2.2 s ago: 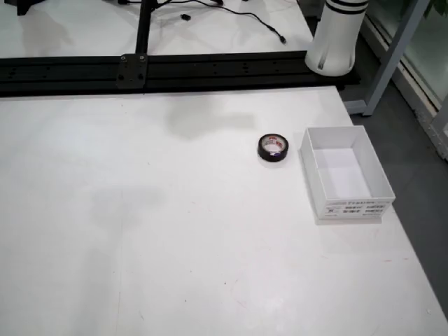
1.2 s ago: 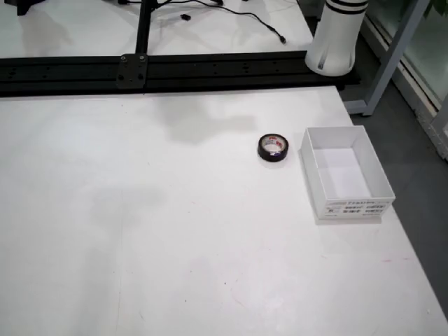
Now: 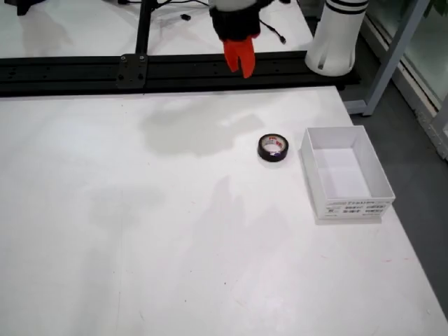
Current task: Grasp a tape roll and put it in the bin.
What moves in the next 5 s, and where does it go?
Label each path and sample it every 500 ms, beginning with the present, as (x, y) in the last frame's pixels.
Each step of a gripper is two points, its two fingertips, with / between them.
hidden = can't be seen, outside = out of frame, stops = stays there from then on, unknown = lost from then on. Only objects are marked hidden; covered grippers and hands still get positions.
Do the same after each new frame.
black tape roll: (273, 148) (273, 148) (273, 148) (273, 148) (273, 148) (273, 148) (274, 149) (278, 149) (282, 140) (284, 125) (319, 106)
red robot gripper: (234, 71)/(247, 77) (242, 90)/(256, 96) (250, 108)/(265, 114) (255, 121)/(269, 127) (258, 129)/(272, 135) (260, 134)/(275, 140) (262, 138)/(274, 143) (265, 142)/(272, 145) (267, 135)/(273, 137) (268, 120)/(274, 123) (299, 106)/(307, 105)

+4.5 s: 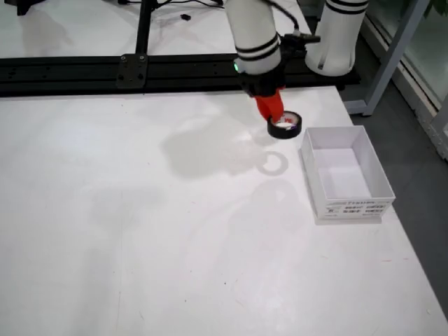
black tape roll: (284, 125) (319, 106) (354, 106) (355, 129) (343, 143) (330, 157) (326, 163) stops
red robot gripper: (268, 120)/(274, 123) (299, 106)/(307, 105) (332, 108)/(341, 104) (334, 129)/(343, 127) (328, 137)/(341, 136) (322, 145)/(339, 145) (319, 137)/(332, 137) (317, 118)/(322, 117) (288, 82)/(291, 81) (262, 55)/(266, 55) outside

